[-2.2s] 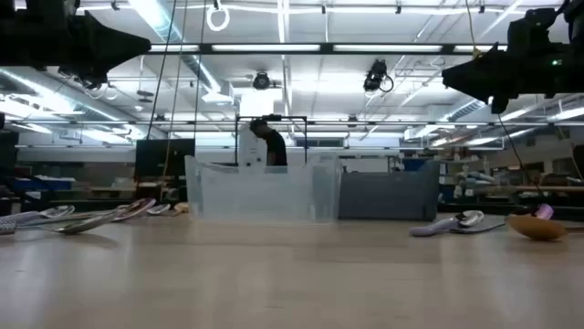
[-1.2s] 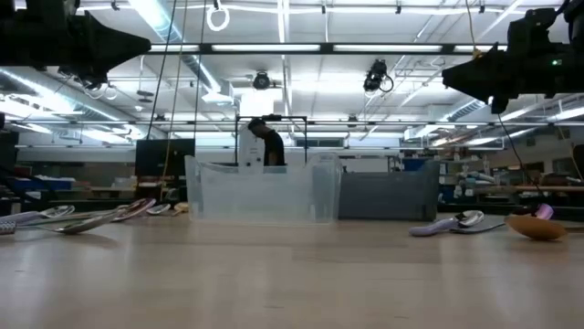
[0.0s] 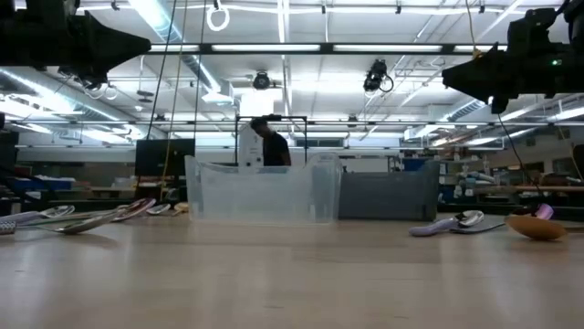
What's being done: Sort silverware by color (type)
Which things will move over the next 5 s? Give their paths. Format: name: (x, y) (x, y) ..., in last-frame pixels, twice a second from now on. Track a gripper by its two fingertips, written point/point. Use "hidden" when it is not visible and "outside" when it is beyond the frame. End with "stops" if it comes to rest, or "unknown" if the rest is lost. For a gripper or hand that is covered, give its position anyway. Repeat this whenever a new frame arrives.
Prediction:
wooden spoon: (558, 228) (558, 228) (558, 228) (558, 228) (558, 228) (558, 228) (558, 228) (558, 228) (558, 228) (549, 217) (521, 194)
robot's left gripper: (151, 45)/(150, 43) outside outside (138, 2)/outside (166, 54)/(166, 51) (173, 69)/(172, 59) (173, 75)/(172, 65) stops
robot's right gripper: (442, 75)/(442, 82) (442, 75)/(442, 82) (443, 65)/(444, 73) (440, 72)/(439, 82) (431, 106)/(431, 114) (433, 118)/(431, 124) (466, 143)/(457, 147) (524, 188)/(505, 191) (581, 244)/(547, 237) (575, 247)/(574, 247) (511, 197)/(511, 197)

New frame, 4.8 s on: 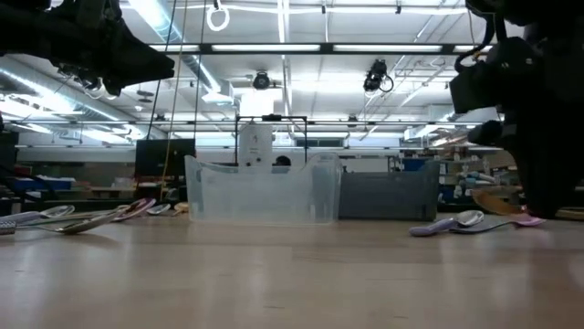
wooden spoon: (542, 208) (489, 174) (419, 143) (396, 143) (372, 143) (374, 160) (375, 177) (376, 187) hidden hidden hidden
robot's left gripper: (174, 73)/(175, 64) (174, 74)/(175, 63) (174, 73)/(174, 61) (174, 73)/(174, 60) (174, 73)/(174, 60) (174, 73)/(174, 60) (174, 73)/(174, 60) (174, 73)/(174, 60) (174, 73)/(174, 60) (174, 74)/(175, 63) (170, 112)/(171, 103)
robot's right gripper: (542, 216)/(542, 216) (463, 172)/(463, 172) (388, 138)/(388, 138) (362, 133)/(362, 133) (353, 139)/(353, 139) (359, 161)/(359, 162) (362, 181)/(362, 181) (365, 186)/(365, 186) (357, 179)/(361, 182) (339, 150)/(342, 152) (324, 123)/(326, 126)

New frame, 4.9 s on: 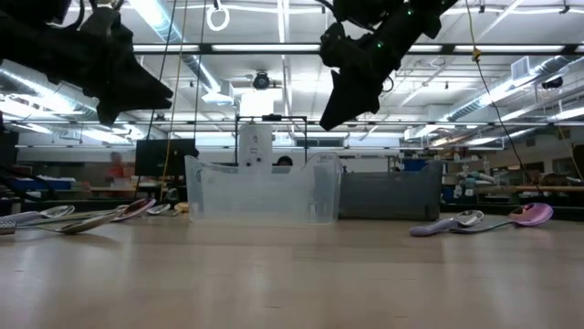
metal spoon with lavender handle: (447, 224) (447, 224) (447, 224) (447, 224) (447, 224) (447, 224) (446, 224) (440, 223) (433, 223) (399, 191) (364, 158)
robot's left gripper: (171, 106)/(172, 96) (171, 114)/(172, 106) (164, 121)/(167, 110) stops
robot's right gripper: (323, 124)/(326, 127) (324, 113)/(326, 116) (351, 132)/(350, 134) (405, 169)/(395, 171) (411, 175)/(396, 176) (456, 210)/(428, 208) (457, 216)/(428, 214) (460, 229)/(438, 227) (444, 230)/(438, 229) (435, 216)/(430, 216) (395, 170)/(390, 172)

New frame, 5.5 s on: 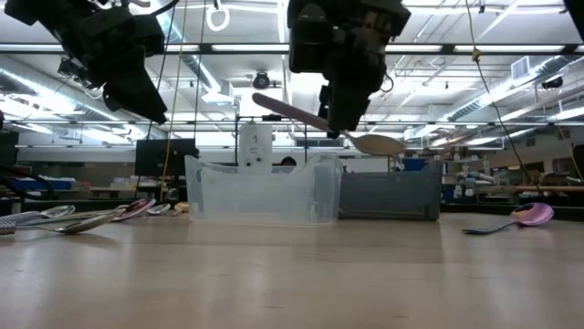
metal spoon with lavender handle: (329, 126) (294, 120) (277, 119) (276, 157) (277, 191) (273, 210) stops
robot's left gripper: (164, 121)/(165, 111) (164, 121)/(164, 112) (162, 127)/(162, 121) (156, 133)/(154, 127) (155, 131)/(153, 125) (155, 131)/(153, 125) (150, 135)/(148, 127) (115, 165)/(116, 157) (99, 169)/(102, 159) (94, 169)/(98, 157) (95, 170)/(93, 154)
robot's right gripper: (333, 127)/(332, 132) (290, 117)/(291, 122) (269, 116)/(271, 120) (274, 156)/(276, 160) (284, 189)/(286, 192) (280, 182)/(288, 193) (278, 151)/(284, 162) (278, 135)/(282, 140) (272, 134)/(276, 136) (288, 159)/(291, 159) (305, 140)/(308, 141)

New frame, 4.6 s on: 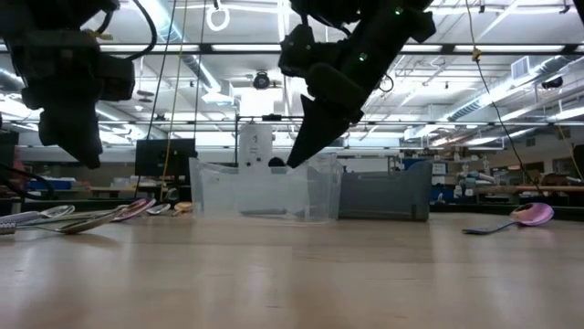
metal spoon with gray-blue handle: (73, 217) (73, 217) (73, 217) (73, 217) (73, 217) (73, 216) (82, 191) (102, 164) (160, 138) (204, 135) (224, 138)
robot's left gripper: (97, 166)/(98, 153) (87, 179)/(86, 164) (65, 210)/(67, 205) (84, 207)/(86, 209) (88, 219)/(89, 222) (90, 223)/(90, 224) (110, 210)/(111, 210) (119, 159)/(119, 160) (182, 138)/(182, 139) (220, 130)/(221, 131) (236, 126)/(237, 126)
robot's right gripper: (292, 163)/(295, 162) (316, 139)/(319, 139) (334, 146)/(339, 146) (327, 141)/(333, 142) (326, 138)/(331, 139) (326, 138)/(330, 139) (326, 138)/(330, 139) (326, 138)/(330, 139) (324, 135)/(328, 136) (325, 129)/(329, 130) (341, 141)/(344, 143)

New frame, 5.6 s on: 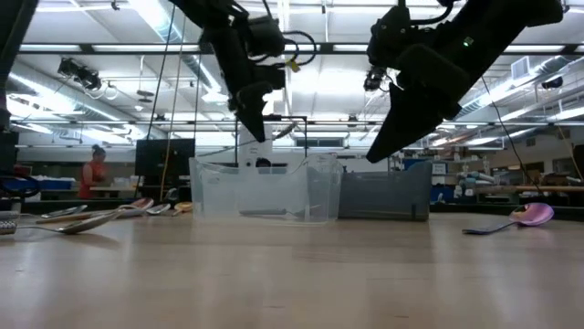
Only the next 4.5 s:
metal spoon with gray-blue handle: (248, 143) (257, 160) (262, 178) (265, 191) (270, 202) (276, 211) stops
robot's left gripper: (262, 140)/(262, 140) (266, 159)/(267, 159) (269, 174)/(270, 174) (266, 184)/(266, 184) (258, 195)/(259, 195) (260, 169)/(263, 170) (259, 132)/(262, 130) (245, 123)/(244, 123) (218, 119)/(216, 120) (169, 128)/(169, 127)
robot's right gripper: (370, 159)/(373, 159) (390, 164)/(393, 164) (396, 166)/(399, 165) (394, 165)/(398, 164) (394, 164)/(398, 163) (394, 163)/(397, 163) (391, 161)/(394, 159) (392, 160)/(395, 159) (387, 157)/(390, 155) (376, 151)/(379, 149)

